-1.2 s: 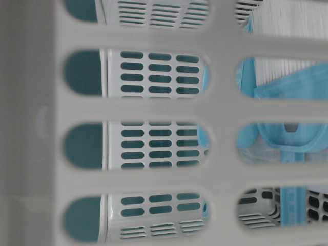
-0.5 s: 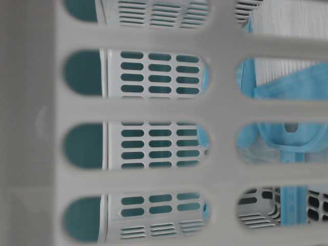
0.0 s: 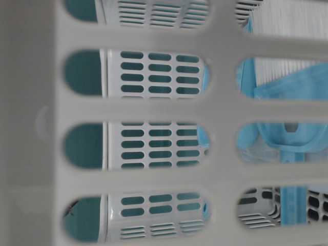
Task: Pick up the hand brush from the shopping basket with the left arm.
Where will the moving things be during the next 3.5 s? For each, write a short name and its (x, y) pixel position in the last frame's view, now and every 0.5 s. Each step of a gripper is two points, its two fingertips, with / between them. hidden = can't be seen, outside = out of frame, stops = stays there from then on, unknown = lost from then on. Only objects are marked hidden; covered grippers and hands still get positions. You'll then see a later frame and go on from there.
blue hand brush with white bristles: (293, 105) (293, 105) (293, 105) (293, 105) (293, 105) (293, 105) (282, 101) (264, 95)
black robot gripper: outside outside outside (327, 218)/(302, 201) (327, 215)/(315, 199) (327, 213)/(327, 197) (325, 211)/(324, 196) (320, 210)/(319, 195)

